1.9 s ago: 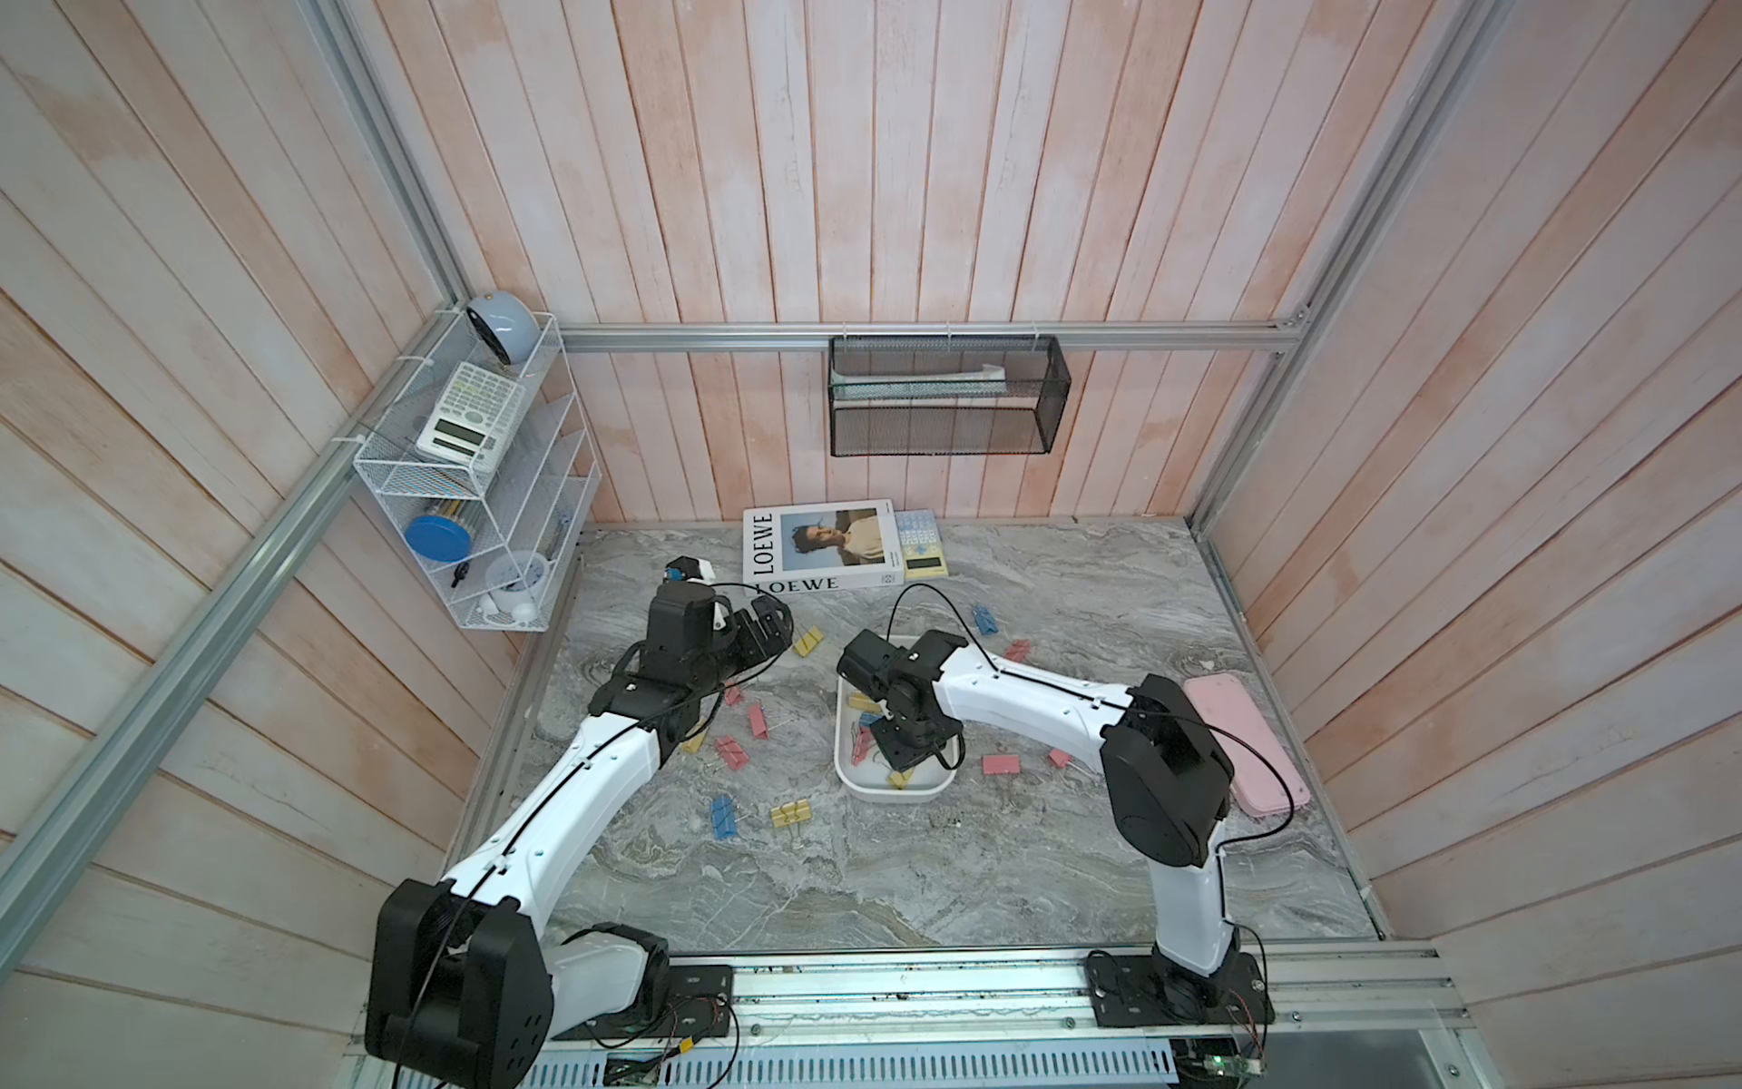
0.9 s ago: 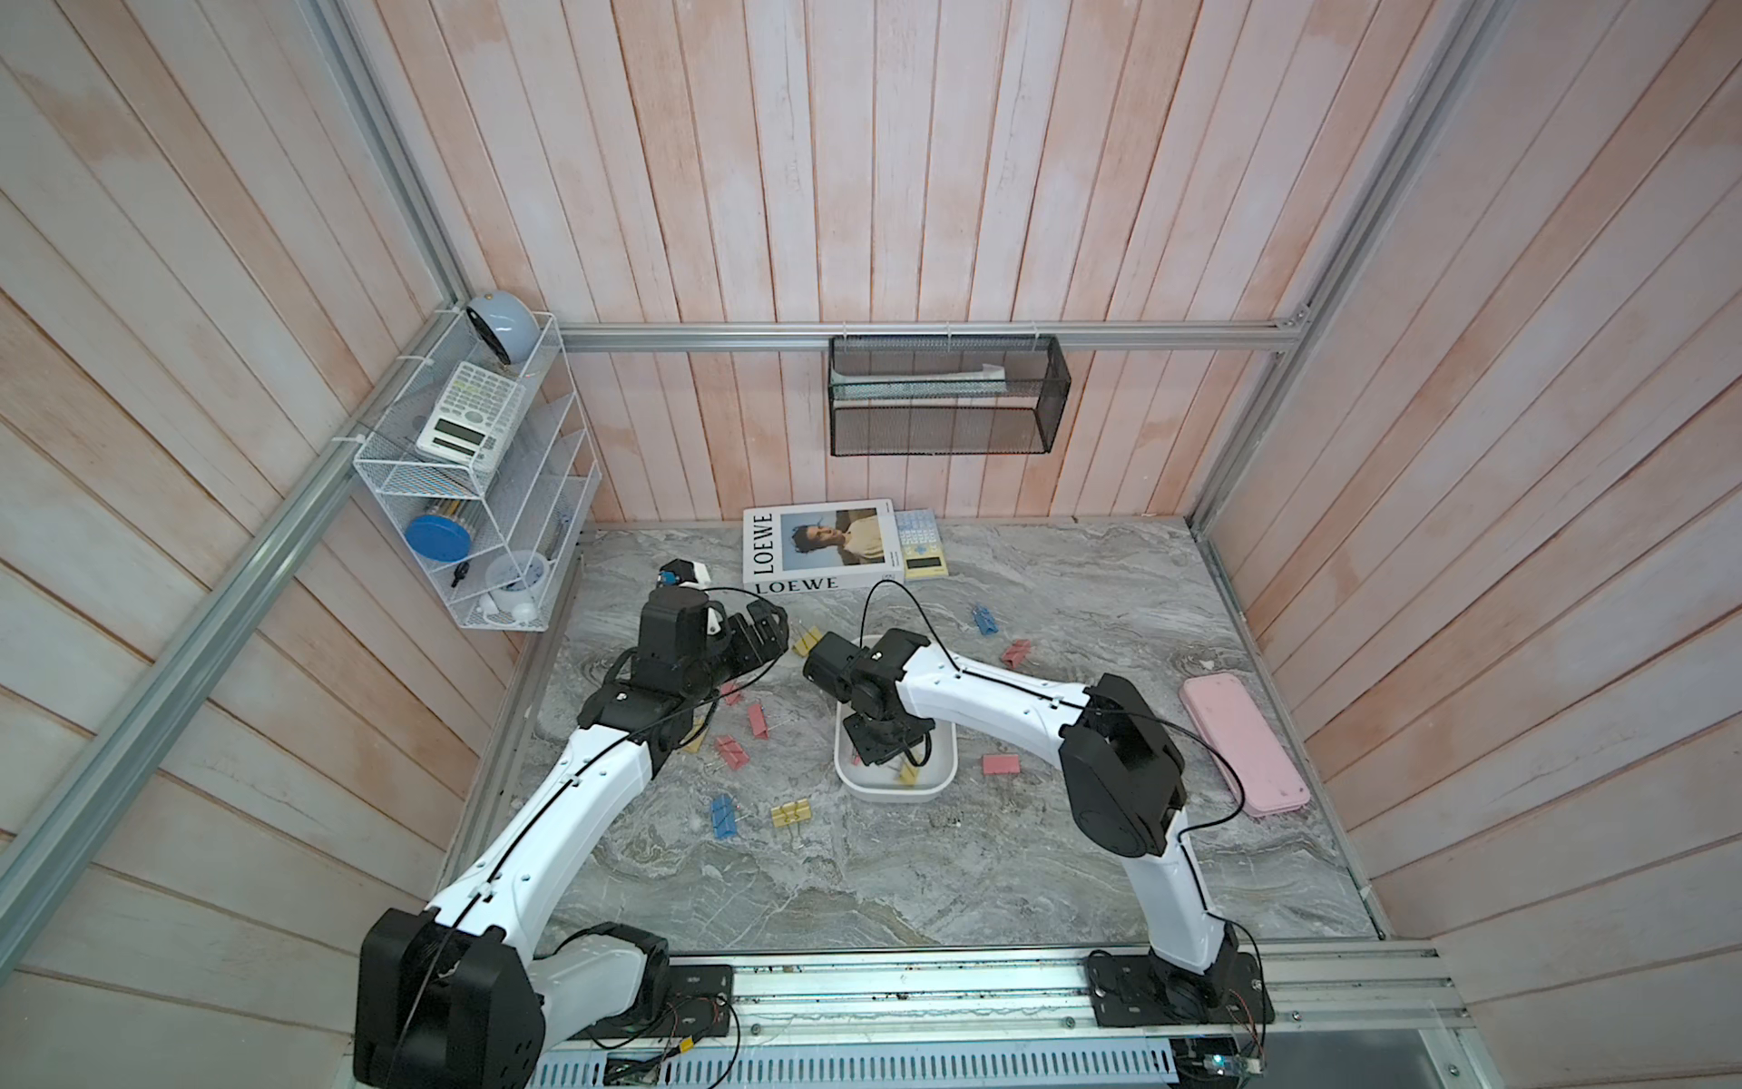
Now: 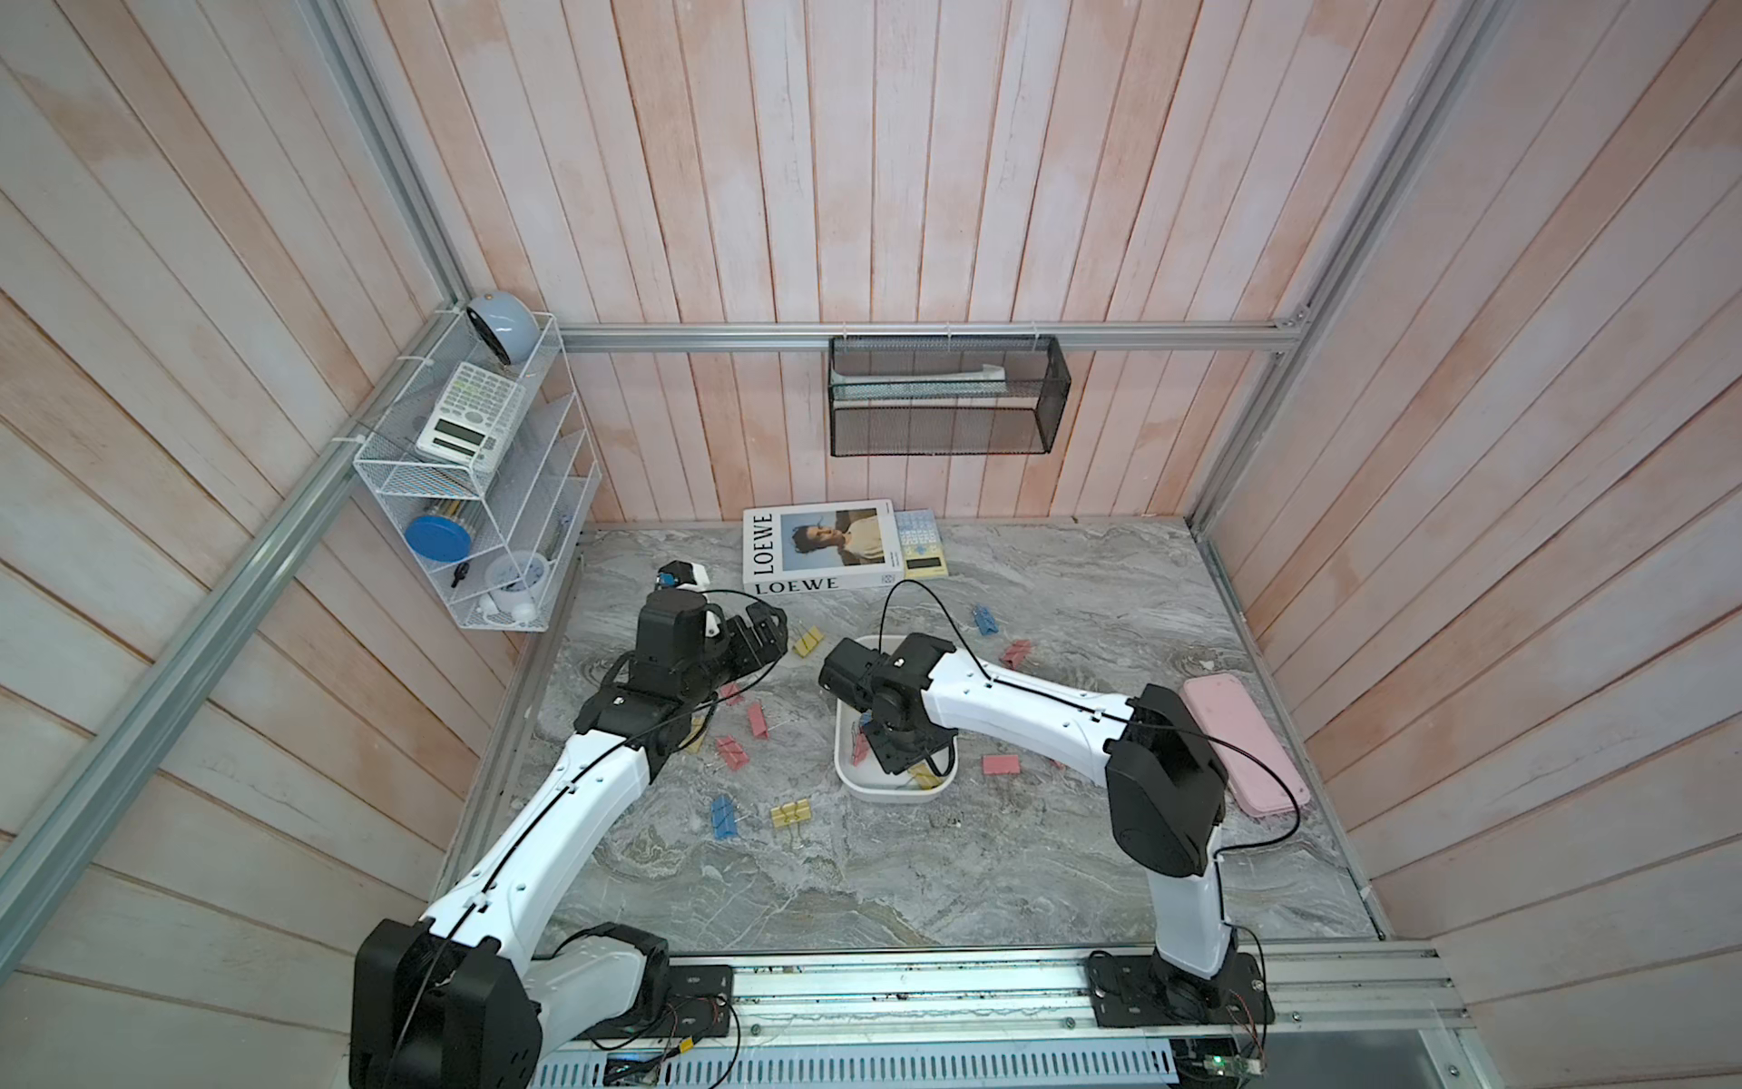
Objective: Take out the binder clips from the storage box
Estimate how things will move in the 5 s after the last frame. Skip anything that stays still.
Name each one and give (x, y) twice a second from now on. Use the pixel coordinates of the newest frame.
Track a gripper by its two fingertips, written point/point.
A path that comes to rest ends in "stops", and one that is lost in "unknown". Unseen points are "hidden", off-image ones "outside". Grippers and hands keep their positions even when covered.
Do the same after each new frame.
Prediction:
yellow binder clip: (920, 776) (924, 778) hidden hidden (1100, 700) (1089, 697) hidden hidden hidden hidden hidden
robot's left gripper: (726, 642)/(783, 616) (726, 644)/(783, 618) (724, 648)/(782, 621) (736, 651)/(794, 626) (776, 666)/(836, 646) (783, 664)/(844, 646) (778, 661)/(841, 645) (762, 665)/(826, 650) stops
robot's right gripper: (902, 755)/(927, 741) (909, 777)/(921, 768) (926, 741)/(928, 740) (1058, 665)/(1060, 664) (1098, 686)/(1100, 685) (1072, 671)/(1092, 667) (970, 669)/(982, 662) (908, 687)/(918, 677) (900, 686)/(909, 675) stops

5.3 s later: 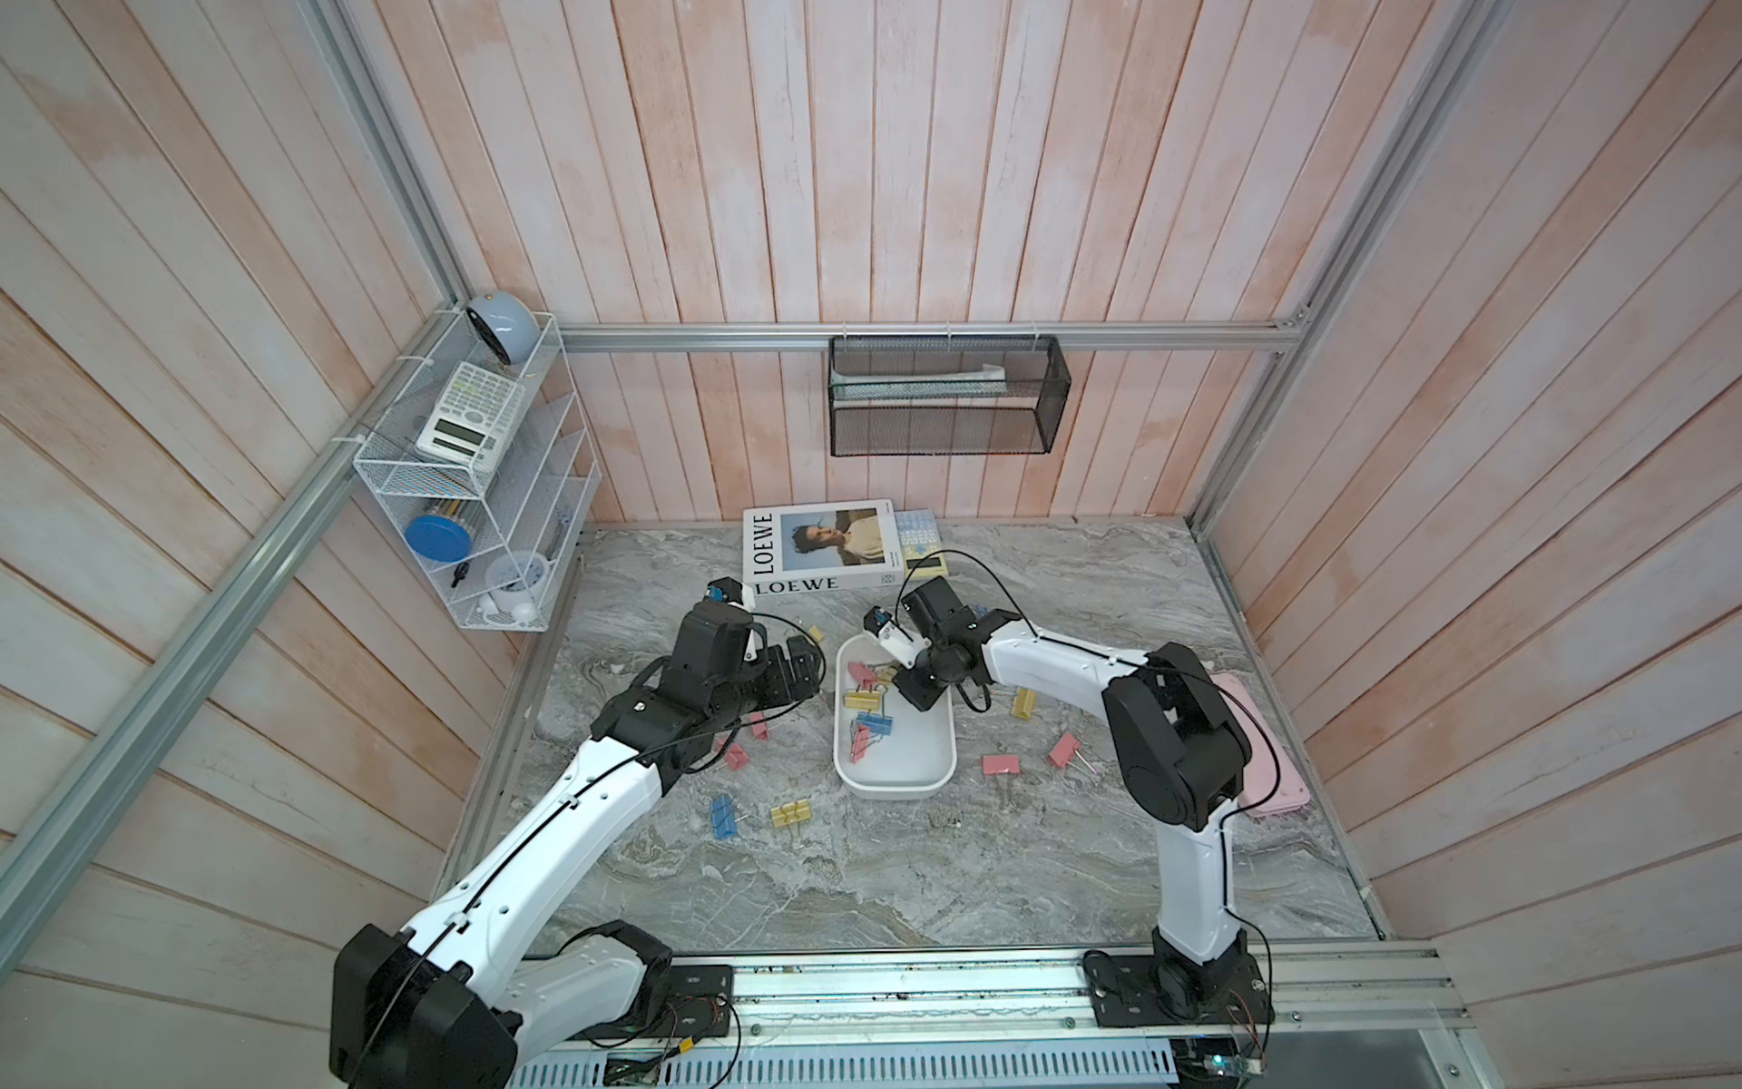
yellow binder clip: (890, 672) (893, 672) (893, 672) (890, 672) hidden (968, 628) hidden hidden hidden hidden hidden
robot's left gripper: (753, 670)/(818, 656) (753, 670)/(818, 655) (753, 670)/(819, 655) (751, 670)/(816, 655) (750, 670)/(815, 655) (755, 668)/(820, 653) (762, 665)/(826, 649) (759, 665)/(824, 649) (759, 665)/(824, 648) (807, 656)/(872, 643) (884, 655)/(914, 640)
robot's right gripper: (901, 685)/(902, 684) (912, 671)/(913, 670) (901, 697)/(913, 682) (897, 690)/(905, 680) (905, 687)/(907, 685) (967, 648)/(969, 647) (1044, 639)/(1045, 640) (1046, 634)/(1047, 636) (1057, 615)/(1078, 648) (1057, 613)/(1102, 644) (1060, 633)/(1124, 648)

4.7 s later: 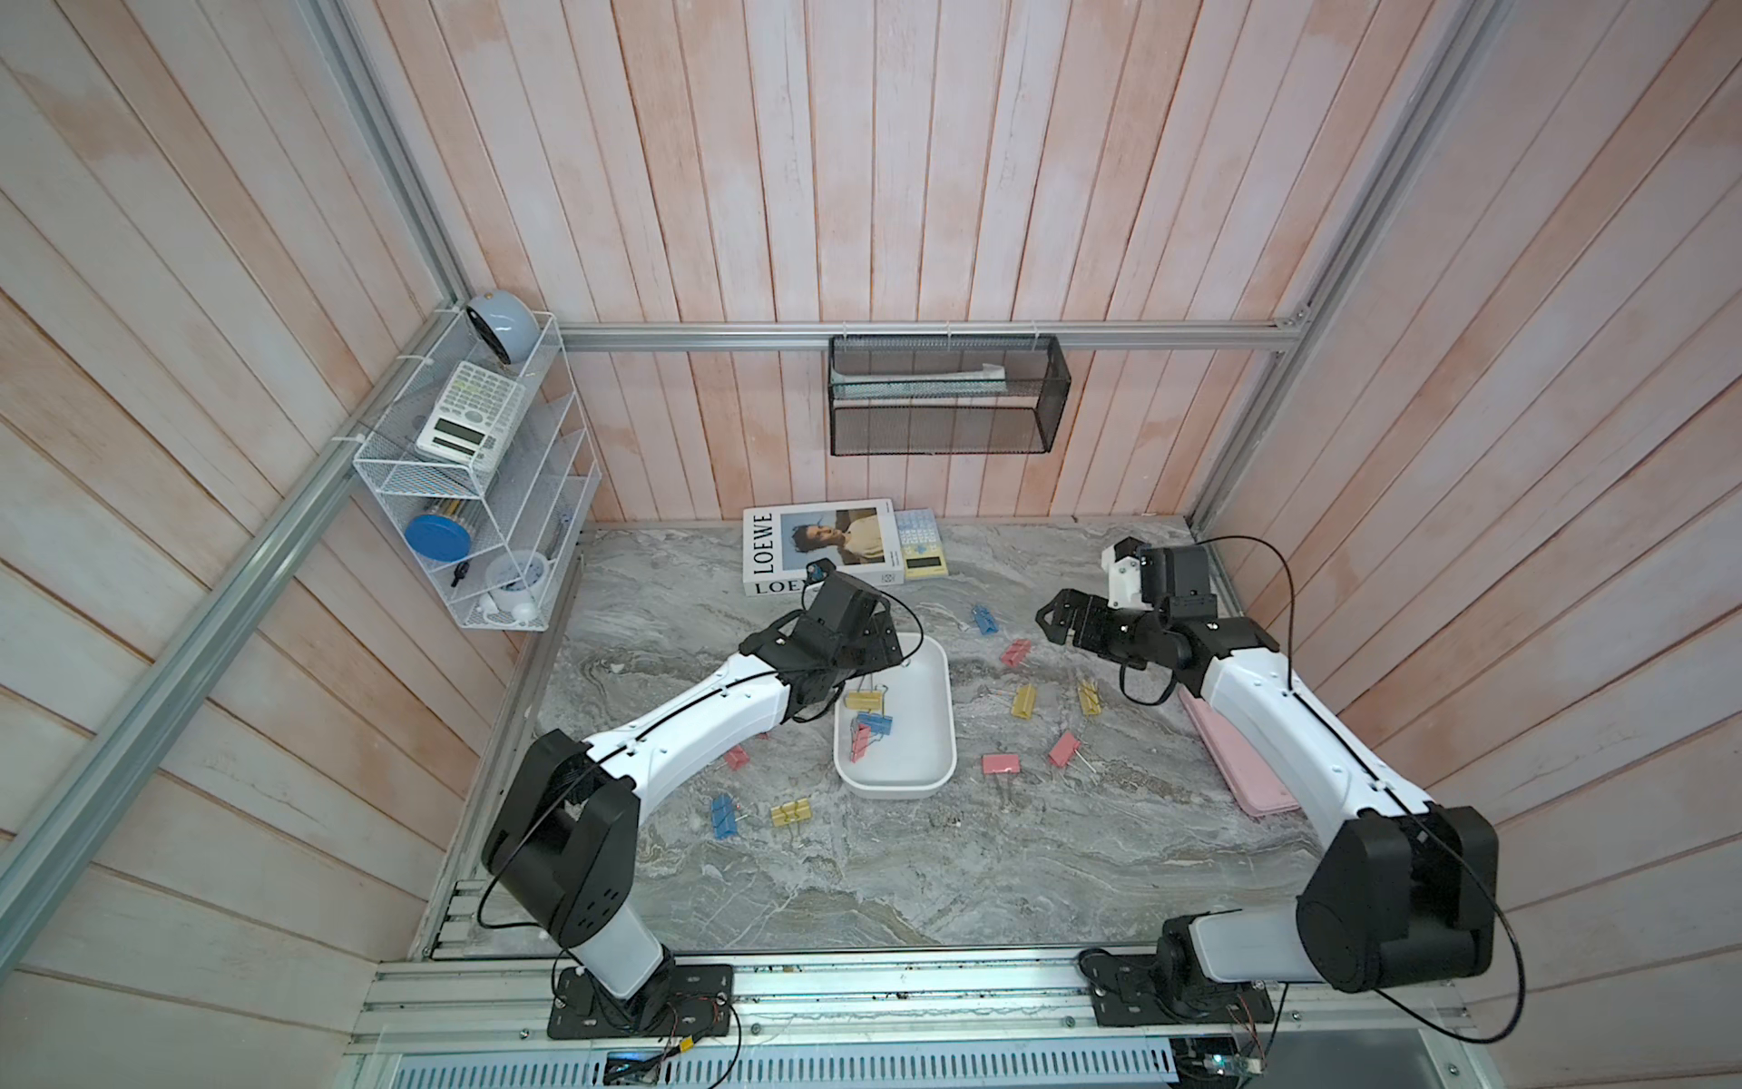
yellow binder clip: (863, 700) (863, 700) (863, 700) hidden hidden hidden (868, 702) (896, 711) (915, 716) stops
robot's left gripper: (839, 652)/(893, 636) (888, 662)/(913, 647) (888, 664)/(908, 649) (890, 667)/(907, 651) (894, 665)/(902, 657) (885, 670)/(887, 669) (861, 644)/(873, 636) (877, 679)/(889, 672) (889, 677)/(904, 672) (924, 679)/(938, 680) (917, 692)/(933, 696)
robot's right gripper: (1039, 617)/(1094, 636) (1072, 648)/(1137, 663) (1074, 651)/(1138, 666) (1069, 655)/(1134, 670) (1066, 656)/(1130, 671) (1065, 659)/(1129, 673) (1062, 660)/(1126, 673) stops

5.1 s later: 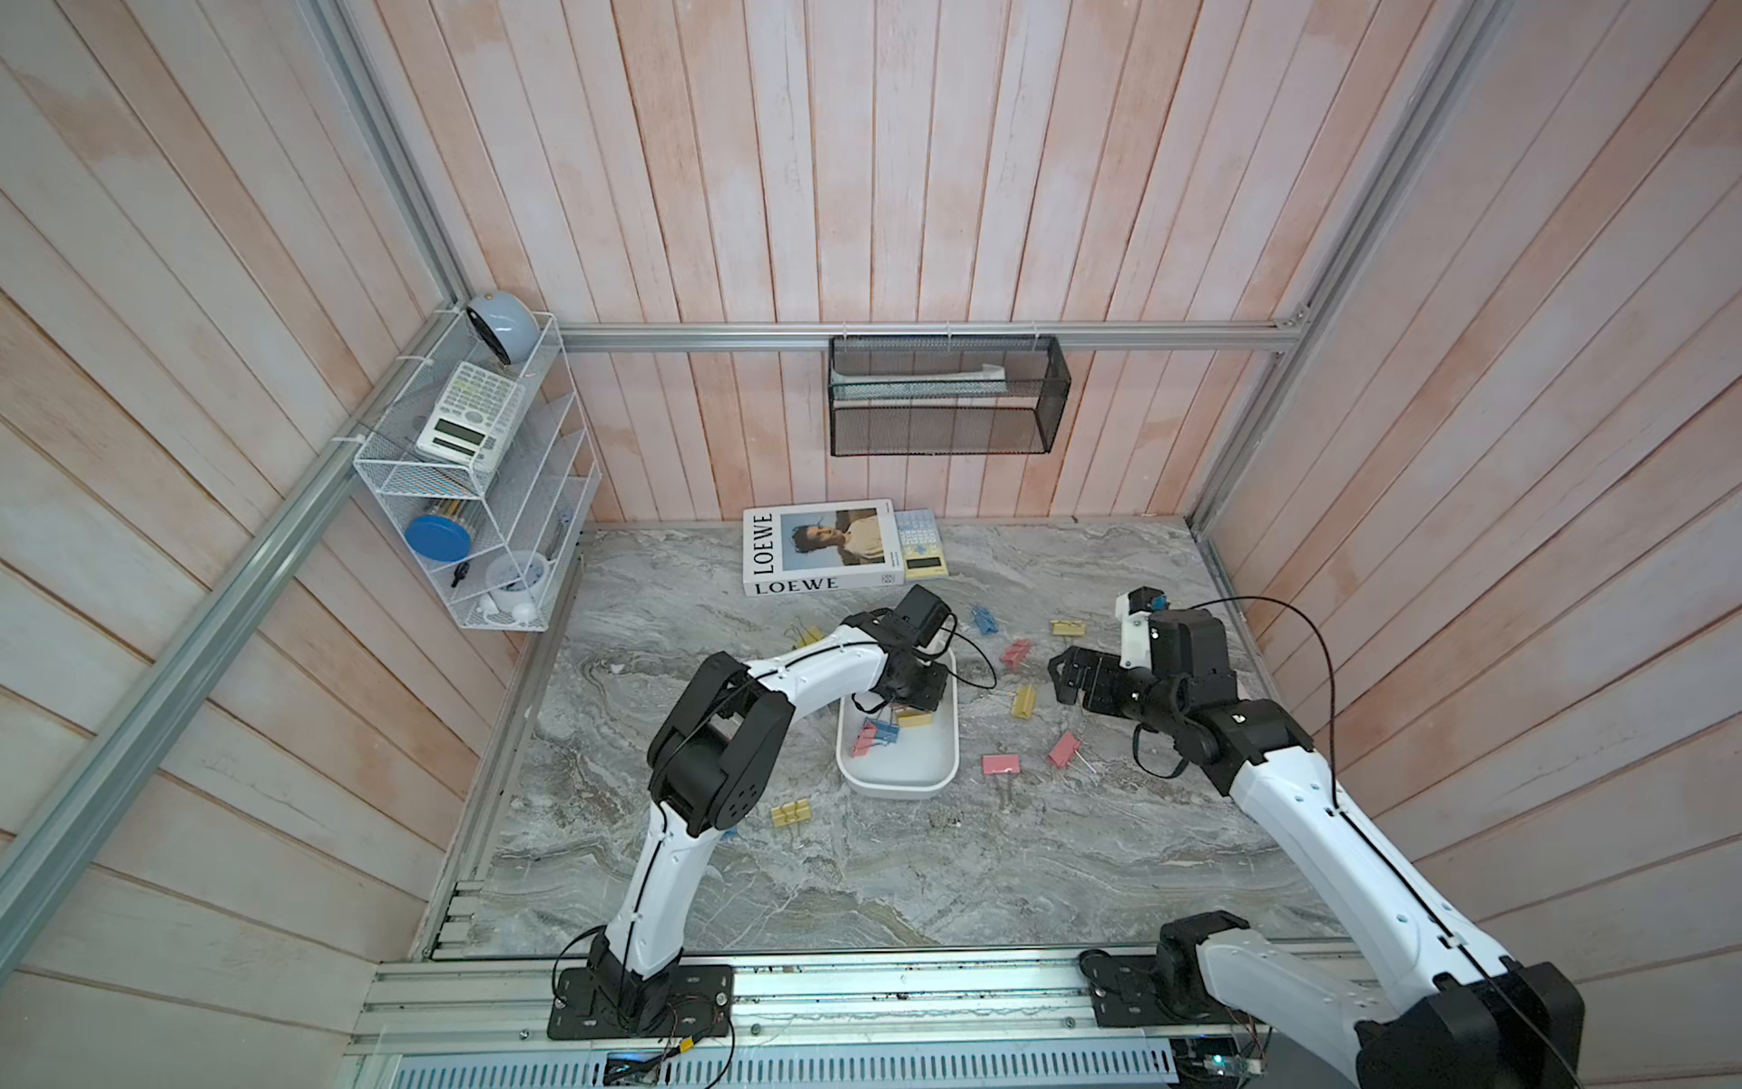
robot's left gripper: (918, 693)/(934, 698) (920, 698)/(935, 705) (914, 692)/(917, 693) (894, 676)/(900, 678) (895, 659)/(914, 660) (898, 668)/(914, 676) (899, 671)/(914, 681) (898, 677)/(912, 687) (901, 678)/(902, 680) (881, 637)/(883, 638) (776, 641)/(778, 641)
robot's right gripper: (1050, 665)/(1113, 677) (1048, 666)/(1110, 678) (1048, 666)/(1110, 679) (1047, 668)/(1108, 680) (1042, 669)/(1103, 681) (1043, 672)/(1104, 683) (1043, 672)/(1106, 683) (1043, 675)/(1106, 687) (1043, 676)/(1105, 687) (1010, 668)/(1071, 673) (945, 664)/(1005, 657)

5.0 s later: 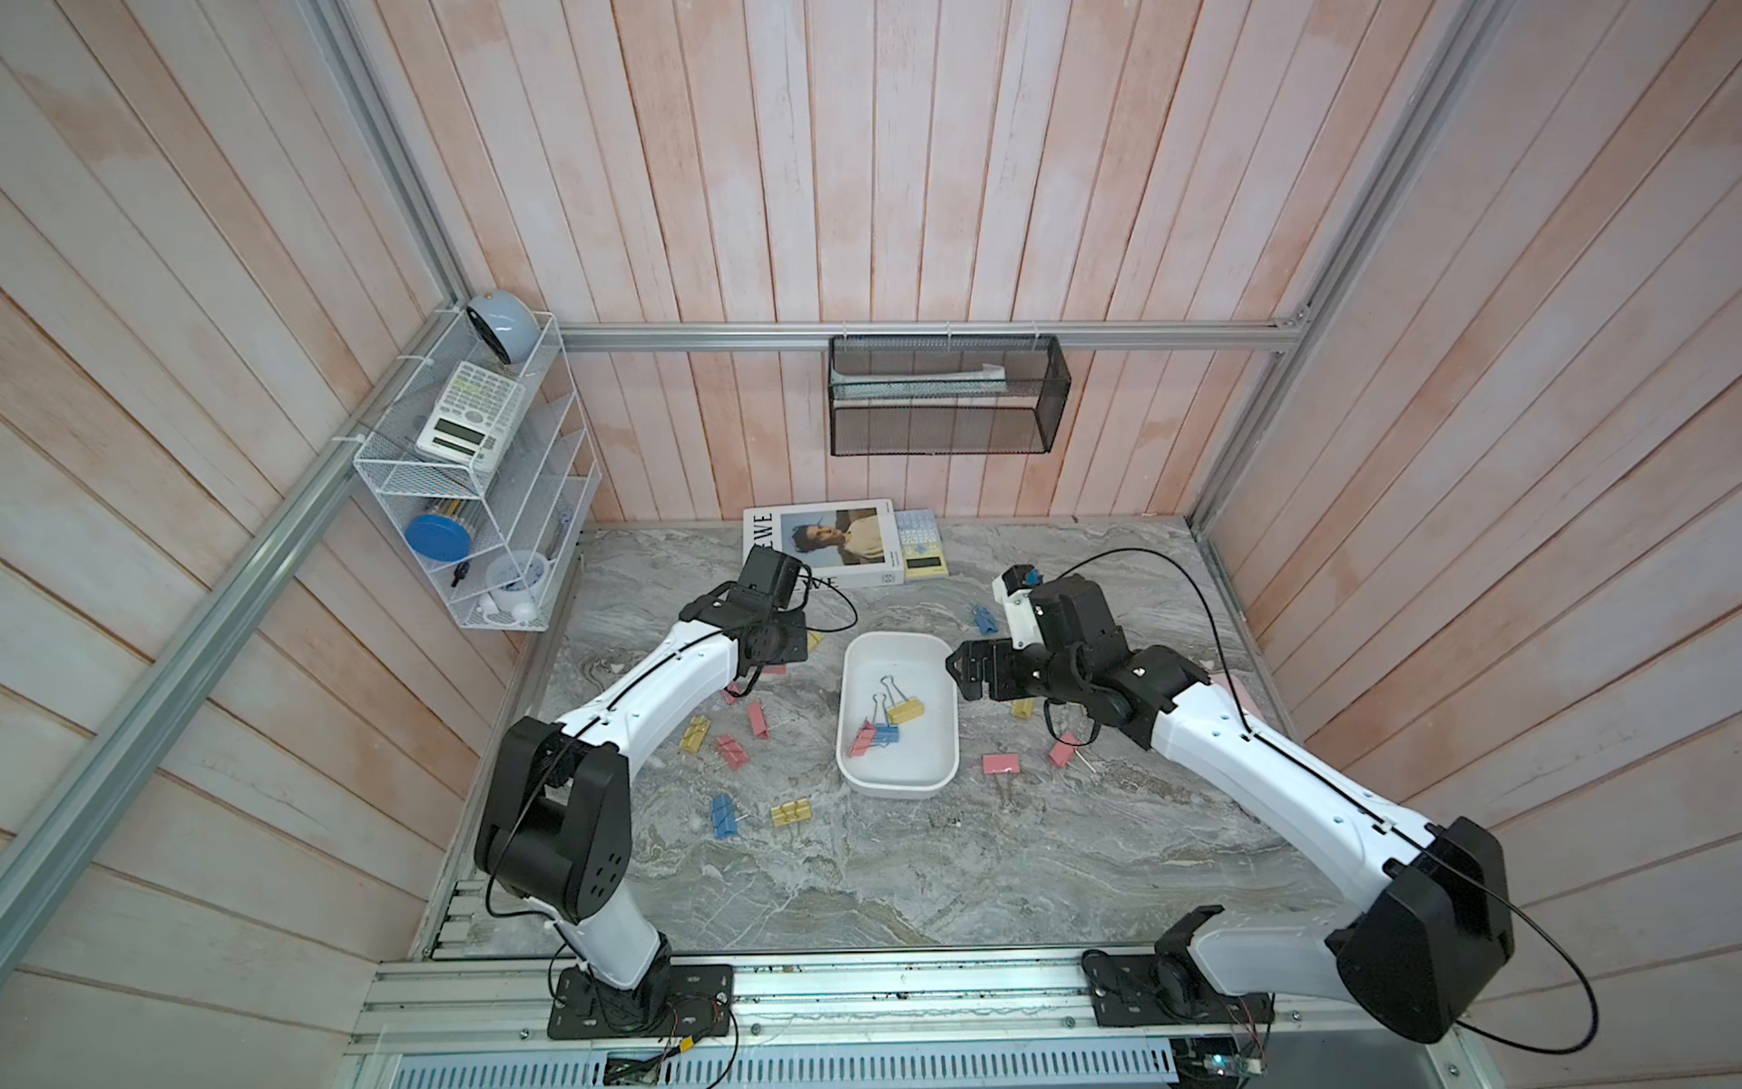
pink binder clip: (860, 741) (860, 741) (860, 741) (860, 741) (860, 741) (857, 743) (858, 737) (884, 691) (943, 637) (991, 617) (1024, 605)
robot's left gripper: (779, 641)/(781, 641) (757, 625)/(759, 625) (756, 626)/(772, 619) (730, 623)/(784, 596) (719, 617)/(776, 587) (714, 614)/(773, 583) (713, 621)/(772, 591) (712, 622)/(771, 591) (718, 618)/(779, 588) (718, 628)/(780, 599) (712, 633)/(776, 605)
robot's right gripper: (948, 664)/(1007, 658) (929, 674)/(989, 664) (918, 676)/(978, 668) (887, 716)/(924, 697) (875, 755)/(897, 733) (863, 753)/(886, 728) (858, 748)/(865, 741) (875, 729)/(876, 728) (958, 648)/(959, 648) (1022, 617)/(1024, 619) (1014, 607)/(1017, 610)

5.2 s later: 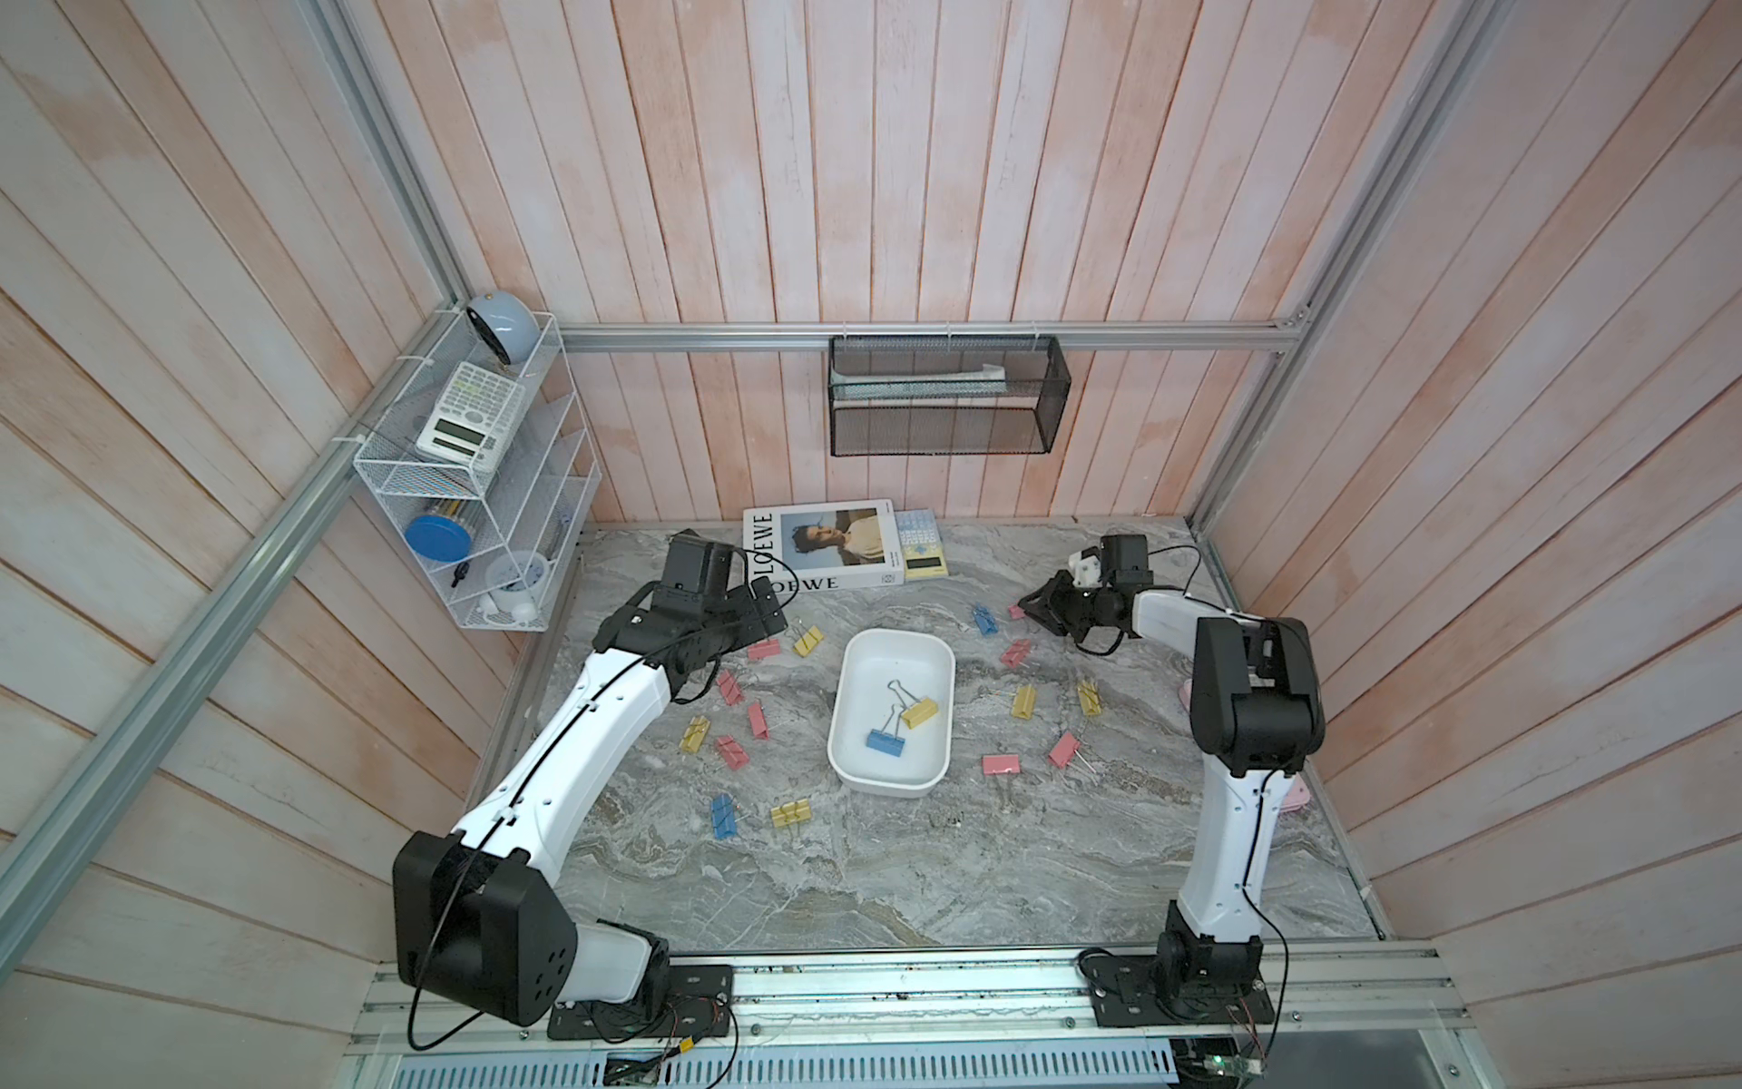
yellow binder clip: (917, 711) (917, 711) (917, 711) (917, 711) (917, 711) (944, 700) (1002, 679) (1061, 661) (1124, 682) stops
robot's left gripper: (711, 633)/(775, 606) (726, 636)/(791, 611) (743, 658)/(808, 634) (759, 703)/(823, 679) (756, 705)/(821, 679) (754, 703)/(819, 678) (755, 705)/(820, 680) (780, 693)/(845, 672) (812, 690)/(878, 675) (854, 694)/(915, 686) (878, 705)/(902, 699)
robot's right gripper: (1019, 602)/(1025, 611) (1038, 583)/(1057, 600) (943, 634)/(964, 635) (906, 681)/(922, 677) (901, 696)/(916, 690) (908, 693)/(910, 692) (918, 657)/(920, 657) (1070, 645)/(1072, 645) (1142, 668)/(1144, 669) (1127, 668)/(1149, 674) (1113, 643)/(1151, 656)

